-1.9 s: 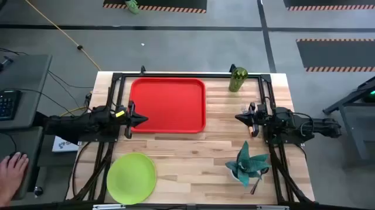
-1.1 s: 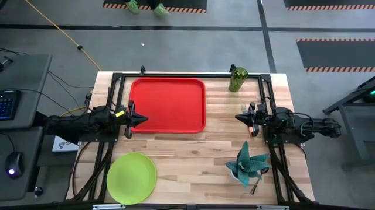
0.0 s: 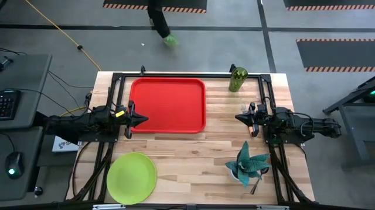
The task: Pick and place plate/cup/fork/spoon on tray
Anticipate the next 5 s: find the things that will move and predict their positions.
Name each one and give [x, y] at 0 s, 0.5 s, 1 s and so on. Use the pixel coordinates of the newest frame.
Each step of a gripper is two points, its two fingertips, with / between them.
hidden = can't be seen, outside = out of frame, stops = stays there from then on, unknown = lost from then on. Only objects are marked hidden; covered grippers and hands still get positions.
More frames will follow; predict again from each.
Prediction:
robot's left gripper: [148, 119]/[148, 119] [148, 119]/[148, 119] [148, 119]/[148, 119] [148, 119]/[148, 119] [148, 119]/[148, 119] [148, 119]/[148, 119] [148, 119]/[148, 119] [148, 119]/[148, 119] [148, 118]/[148, 118] [149, 102]/[150, 104] [180, 105]/[181, 109]

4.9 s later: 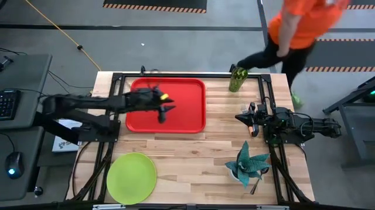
red tray: [166, 105] [166, 105] [167, 105] [168, 106] [171, 108] [174, 110] [178, 113] [183, 118] [187, 122] stops
robot's left gripper: [174, 102]/[176, 107] [191, 113]/[191, 113] [195, 115]/[195, 115] [200, 130]/[200, 130] [214, 138]/[214, 138] [202, 125]/[202, 125] [210, 138]/[210, 138] [220, 145]/[220, 145] [186, 114]/[186, 114] [169, 97]/[169, 97] [163, 86]/[163, 86]

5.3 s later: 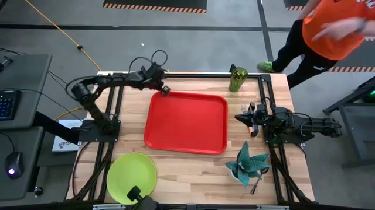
green translucent cup: [237, 79] [237, 79] [237, 79] [237, 79] [237, 79] [237, 79] [237, 79] [237, 79] [238, 79] [244, 71] [222, 99]
robot's left gripper: [162, 85]/[162, 85] [162, 88]/[162, 88] [159, 95]/[159, 95] [167, 84]/[167, 84] [170, 98]/[170, 98] [170, 98]/[170, 98] [170, 100]/[170, 100] [171, 106]/[171, 106] stops
robot's right gripper: [235, 117]/[235, 117] [235, 117]/[235, 117] [235, 117]/[235, 117] [235, 117]/[235, 117] [241, 104]/[241, 104] [237, 85]/[242, 80] [233, 79]/[240, 72] [230, 83]/[237, 76] [232, 82]/[237, 78] [238, 77]/[238, 77] [218, 100]/[218, 100]

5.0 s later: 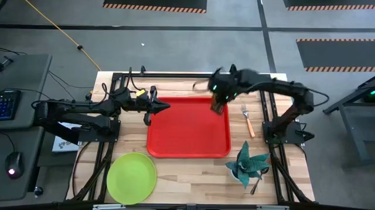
green translucent cup: [222, 99] [218, 104] stops
robot's left gripper: [171, 106]/[171, 106] [171, 108]/[171, 108] [171, 109]/[171, 109] [171, 109]/[171, 109] [171, 109]/[171, 109] [171, 110]/[171, 110] [171, 107]/[171, 107] [169, 116]/[168, 118] [145, 143]/[144, 152] [139, 150]/[137, 159] [139, 150]/[137, 157]
robot's right gripper: [218, 100]/[218, 100] [214, 108]/[214, 108] [213, 109]/[213, 109] [212, 109]/[214, 106] [213, 111]/[217, 103] [220, 107]/[224, 98] [226, 105]/[228, 96] stops

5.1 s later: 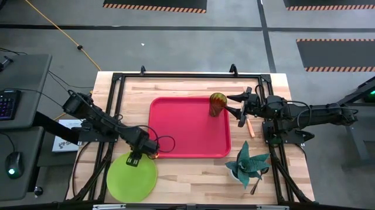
green plate: [132, 177] [131, 179] [145, 173] [158, 167] [172, 161] [178, 141] [182, 129] stops
robot's left gripper: [139, 151]/[137, 156] [136, 155]/[136, 155] [141, 154]/[141, 154] [144, 152]/[144, 152] [161, 139]/[161, 139] [167, 115]/[167, 115] [168, 112]/[168, 112] [166, 110]/[166, 111] [164, 107]/[166, 110] [169, 90]/[170, 94] [164, 104]/[163, 110]

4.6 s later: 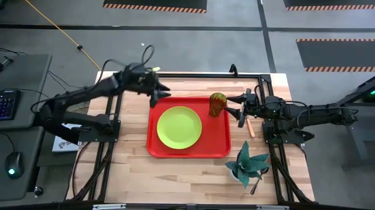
fork with peach handle: [248, 121] [248, 121] [248, 121] [248, 121] [249, 120] [249, 116] [250, 112] [239, 121] [226, 134] [221, 138] [219, 135]
robot's left gripper: [170, 91]/[170, 95] [164, 105]/[162, 111] stops
robot's right gripper: [224, 107]/[227, 99] [225, 103]/[228, 94] [239, 97]/[246, 92] [247, 121]/[254, 116] [243, 122]/[251, 119] [246, 122]/[250, 120] [247, 114]/[248, 114] [235, 119]/[235, 119] [223, 133]/[223, 133] [217, 136]/[218, 136] [217, 134]/[218, 134]

